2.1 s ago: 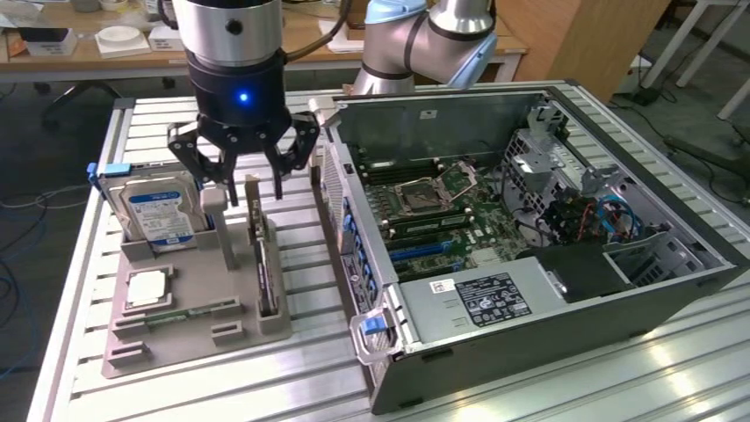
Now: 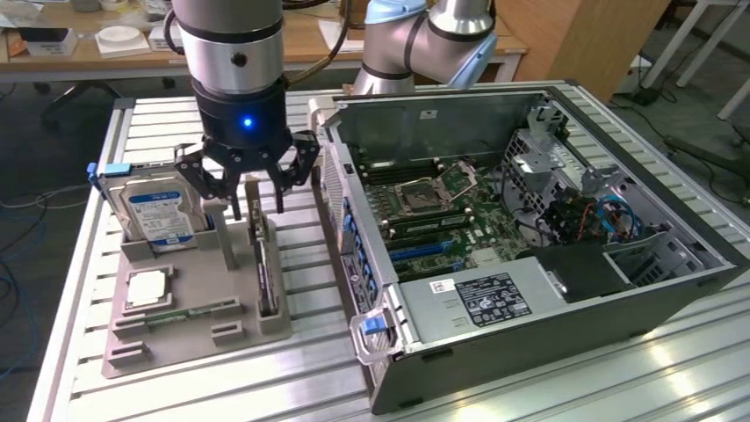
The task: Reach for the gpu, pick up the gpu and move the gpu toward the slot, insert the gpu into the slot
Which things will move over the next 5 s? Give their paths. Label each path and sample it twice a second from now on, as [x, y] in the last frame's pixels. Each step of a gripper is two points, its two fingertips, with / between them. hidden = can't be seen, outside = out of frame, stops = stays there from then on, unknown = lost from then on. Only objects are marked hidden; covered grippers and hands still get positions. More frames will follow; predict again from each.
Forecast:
gripper: [277, 212]/[240, 218] [278, 214]/[240, 220] [278, 216]/[241, 223] [278, 218]/[241, 225] [278, 221]/[242, 227] [279, 223]/[242, 229] [279, 225]/[243, 231] [279, 227]/[243, 233] [279, 229]/[243, 235] [280, 231]/[244, 238] [280, 235]/[244, 241]

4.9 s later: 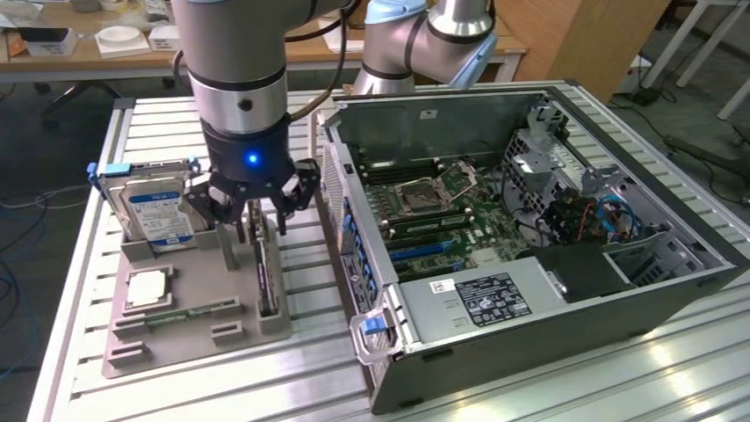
gripper: [280, 234]/[244, 241] [281, 237]/[244, 244] [281, 240]/[245, 247] [281, 242]/[245, 249] [281, 245]/[246, 251] [282, 247]/[246, 254] [282, 249]/[247, 256] stops

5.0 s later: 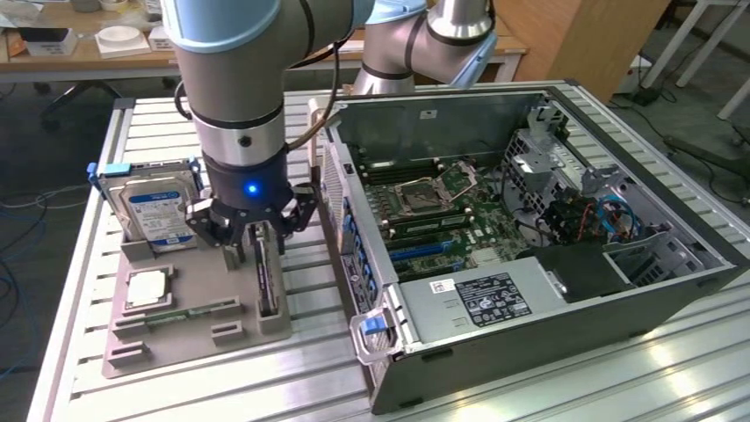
gripper: [278, 253]/[243, 260] [278, 256]/[243, 263] [278, 258]/[244, 265] [279, 260]/[244, 266] [279, 262]/[245, 268] [279, 264]/[245, 270] [279, 264]/[245, 271] [279, 264]/[245, 271] [276, 265]/[249, 270] stops

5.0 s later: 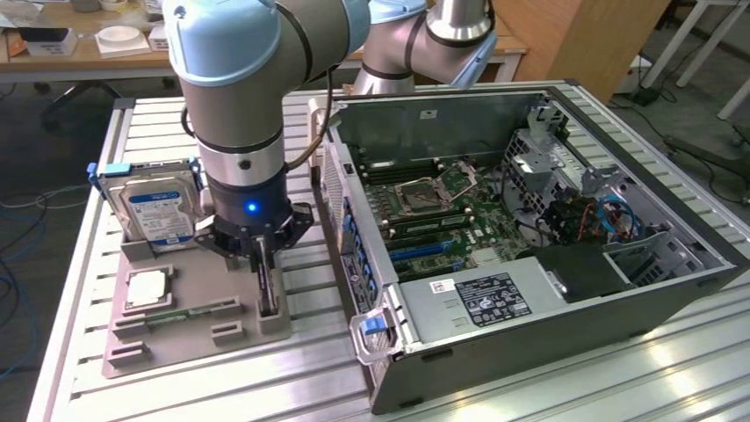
graphics card: [260, 250] [260, 250] [260, 250] [260, 249] [260, 246] [260, 244] [259, 242] [259, 240] stops
gripper: [271, 267]/[254, 270] [269, 267]/[256, 270] [269, 267]/[256, 270] [268, 265]/[256, 268] [268, 262]/[255, 264] [268, 259]/[255, 262] [267, 257]/[254, 259] [267, 255]/[254, 258] [267, 254]/[254, 256] stops

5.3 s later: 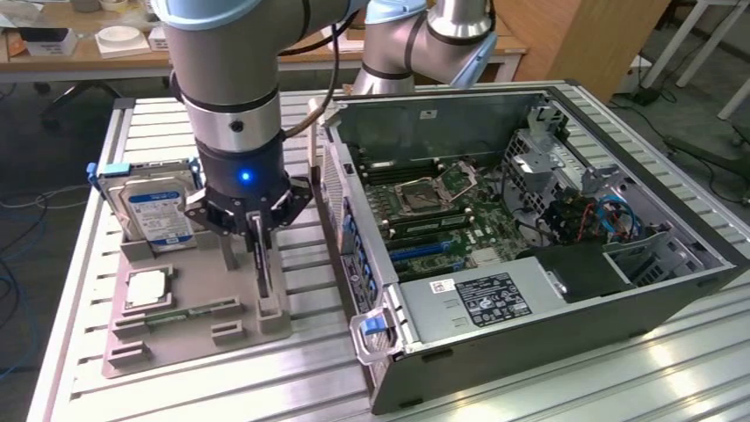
graphics card: [257, 233] [257, 231] [256, 228] [255, 226] [255, 225] [255, 224] [255, 222] [254, 220] [253, 218] stops
gripper: [266, 247]/[252, 249] [265, 245]/[252, 247] [265, 242]/[251, 244] [265, 241]/[251, 243] [265, 240]/[251, 243] [265, 239]/[251, 242] [264, 237]/[251, 239] [263, 235]/[250, 237] [262, 233]/[249, 235] [261, 229]/[247, 231] [261, 227]/[247, 229]

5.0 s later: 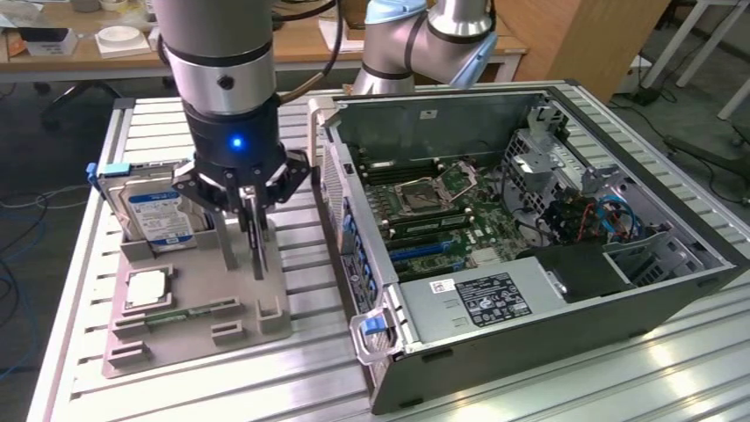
graphics card: [252, 212] [251, 209] [251, 206] [250, 202] [249, 199] [248, 196] [247, 193] [246, 190] [246, 187] [245, 184] [244, 180]
gripper: [261, 227]/[247, 229] [260, 224]/[246, 226] [259, 220]/[245, 222] [259, 216]/[244, 219] [258, 213]/[243, 215] [258, 210]/[243, 212] [257, 207]/[242, 209] [256, 204]/[241, 207] [256, 201]/[241, 203] [255, 198]/[240, 200] [254, 195]/[239, 197]

